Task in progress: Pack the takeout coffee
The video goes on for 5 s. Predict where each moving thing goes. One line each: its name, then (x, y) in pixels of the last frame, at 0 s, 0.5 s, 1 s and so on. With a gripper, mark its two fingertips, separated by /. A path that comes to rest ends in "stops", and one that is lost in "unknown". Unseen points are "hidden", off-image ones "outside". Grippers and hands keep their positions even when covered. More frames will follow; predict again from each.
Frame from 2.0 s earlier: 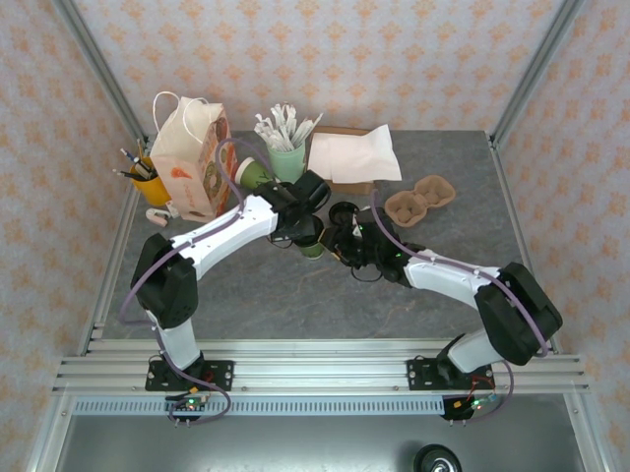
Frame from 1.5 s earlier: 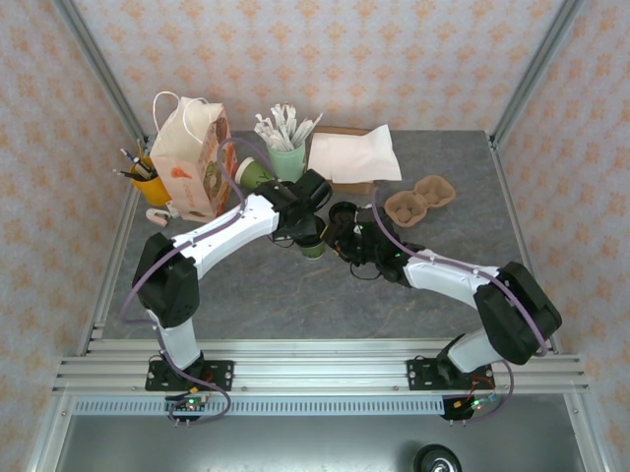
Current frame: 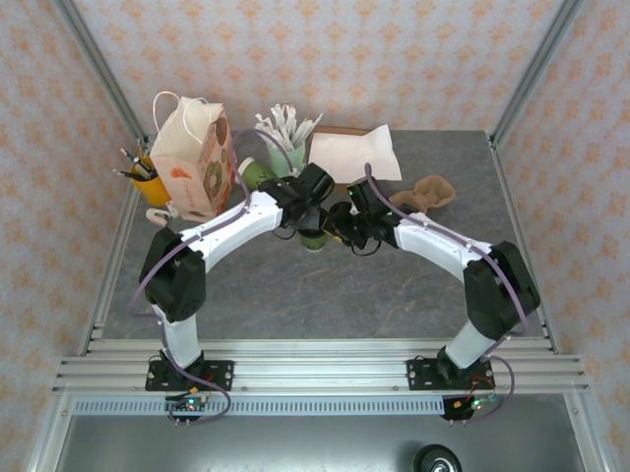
green coffee cup with black lid: (313, 229) (311, 230) (311, 229) (309, 230) (309, 233) (306, 241) (305, 242) (305, 242) (305, 242) (309, 240) (310, 239)
robot's right gripper: (327, 229)/(333, 234) (329, 218)/(334, 222) (325, 222)/(329, 225) (325, 232)/(327, 233) (327, 228)/(336, 234) (328, 223)/(335, 229) (322, 231)/(329, 237) (320, 229)/(326, 234) (324, 239)/(325, 240) (324, 229)/(329, 232) (324, 209)/(329, 213)

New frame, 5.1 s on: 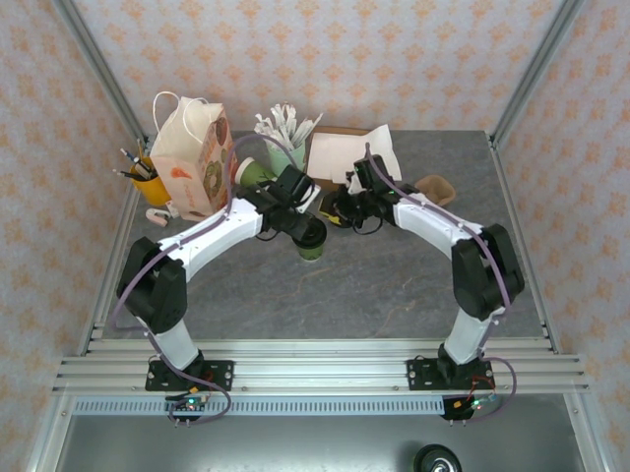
green coffee cup with black lid: (310, 239) (309, 240) (308, 241) (307, 246) (306, 251) (305, 251) (304, 252) (306, 253) (307, 254) (323, 245) (356, 225)
robot's left gripper: (299, 224)/(300, 224) (299, 225)/(299, 225) (298, 227)/(298, 227) (295, 230)/(295, 230) (292, 237)/(294, 237) (287, 233)/(300, 236) (220, 216)/(260, 208) (216, 224)/(255, 216) stops
robot's right gripper: (320, 211)/(326, 215) (315, 218)/(320, 222) (318, 226)/(321, 228) (318, 223)/(332, 230) (336, 229)/(366, 239) (335, 231)/(365, 239) (303, 246)/(334, 238) (295, 250)/(326, 238) (292, 252)/(321, 240) (301, 253)/(325, 244) (340, 237)/(365, 234)

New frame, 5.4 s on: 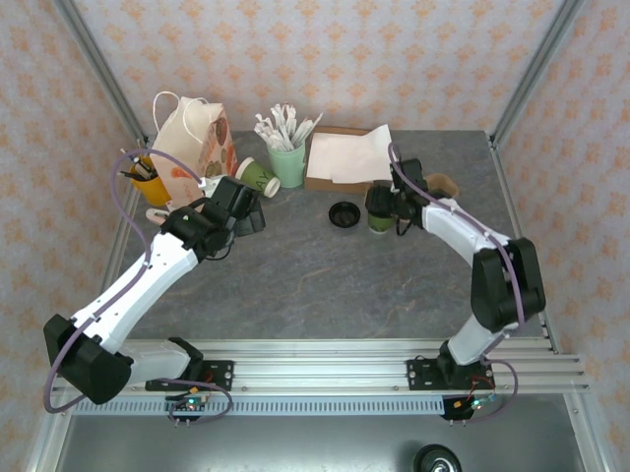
green coffee cup with black lid: (381, 209) (394, 185) (405, 170) (407, 167) stops
printed paper bag: (194, 160) (194, 160) (194, 160) (194, 160) (194, 160) (196, 162) (199, 163) (200, 157) (198, 160) (231, 196) (284, 231)
brown pulp cup carrier: (423, 196) (442, 185) (455, 180) stops
robot's left gripper: (212, 222)/(251, 213) (207, 222)/(246, 211) (205, 222)/(244, 211) (198, 223)/(238, 211) (190, 222)/(230, 209) (120, 177)/(163, 160) (132, 146)/(165, 141) (140, 137)/(171, 133) (166, 160)/(166, 160) (201, 211)/(201, 211) (247, 232)/(247, 232)
robot's right gripper: (374, 200)/(397, 205) (394, 170)/(417, 178) (401, 153)/(424, 163) (398, 153)/(426, 165) (402, 148)/(431, 162) (430, 147)/(458, 170) (440, 169)/(469, 194) (440, 170)/(469, 194) (441, 180)/(472, 200) (454, 174)/(480, 182) (446, 178)/(465, 182)

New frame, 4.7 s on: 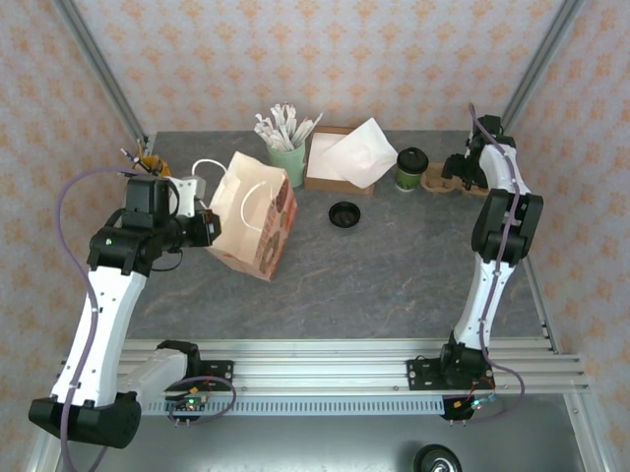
printed paper bag: (253, 217) (295, 236) (298, 235) (301, 235) (302, 236) (301, 228) (304, 228) (306, 229) (304, 232) (295, 237) (296, 240)
brown pulp cup carrier: (457, 179) (458, 179) (463, 177) (418, 167) (318, 175) (304, 205) (306, 220) (308, 229) (304, 244) (294, 256) (293, 251)
robot's left gripper: (219, 223)/(219, 223) (260, 228)/(260, 228) (265, 221)/(265, 221) (268, 224)/(268, 224) (272, 221)/(273, 221) (271, 217)/(271, 217) (279, 219)/(279, 219) (279, 219)/(279, 219) (282, 218)/(282, 218) (285, 221)/(285, 221) (267, 222)/(282, 231)
robot's right gripper: (449, 177)/(472, 183) (447, 181)/(462, 185) (464, 190)/(469, 192) (443, 160)/(447, 161) (321, 172)/(323, 172) (309, 207)/(311, 206) (315, 219)/(318, 219) (326, 219)/(330, 218) (316, 227)/(319, 225) (299, 246)/(300, 243) (306, 238)/(308, 236)

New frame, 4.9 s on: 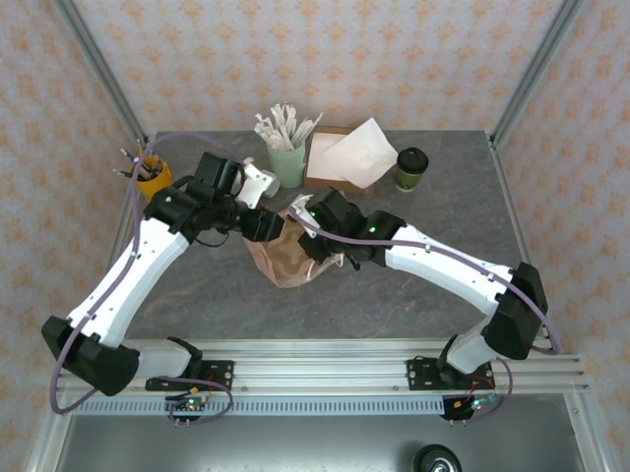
printed paper bag: (295, 241) (298, 235) (297, 231) (292, 229) (290, 227) (290, 225) (289, 222) (295, 221) (299, 221) (311, 238) (309, 230)
brown pulp cup carrier: (293, 252) (293, 248) (290, 245) (286, 245) (286, 246) (286, 250) (286, 255) (294, 249) (300, 241) (313, 239) (305, 235)
robot's left gripper: (271, 220)/(283, 227) (260, 232)/(274, 240) (260, 224)/(280, 235) (275, 202)/(290, 221) (289, 216)/(290, 217) (277, 211)/(277, 211) (284, 207)/(295, 216) (305, 203)/(305, 203) (308, 191)/(308, 191) (319, 199)/(320, 199) (301, 192)/(301, 192)
robot's right gripper: (305, 239)/(307, 236) (303, 233)/(306, 231) (298, 232)/(301, 230) (294, 234)/(297, 232) (296, 236)/(299, 234) (301, 244)/(304, 242) (298, 246)/(300, 244) (306, 240)/(308, 238) (302, 230)/(304, 228) (329, 230)/(332, 228) (315, 230)/(318, 228)

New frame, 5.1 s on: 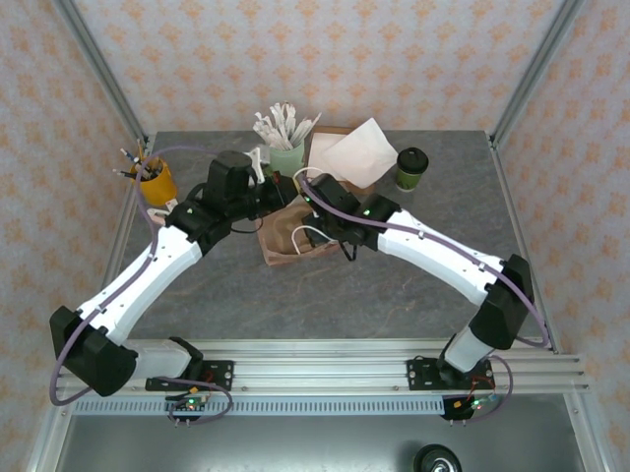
printed paper bag: (308, 226) (299, 238) (309, 250) (306, 248) (302, 247) (299, 246) (297, 245) (297, 248) (299, 247) stops
brown pulp cup carrier: (302, 233) (305, 244) (299, 245) (298, 244) (296, 243) (295, 242) (294, 241) (294, 241) (296, 247) (298, 253) (300, 258)
robot's left gripper: (299, 188)/(299, 188) (291, 167)/(291, 167) (299, 179)/(299, 179) (285, 178)/(285, 178) (234, 185)/(261, 189) (276, 238)/(291, 247) (287, 233)/(291, 236) (286, 271)/(286, 272) (303, 264)/(303, 264) (286, 238)/(300, 266) (224, 179)/(266, 184)
robot's right gripper: (312, 226)/(316, 225) (313, 242)/(316, 241) (304, 240)/(307, 239) (297, 239)/(300, 238) (297, 238)/(300, 237) (296, 237)/(300, 236) (295, 235)/(299, 235) (293, 234)/(297, 234) (296, 237)/(300, 237) (303, 258)/(306, 258) (310, 273)/(313, 272)

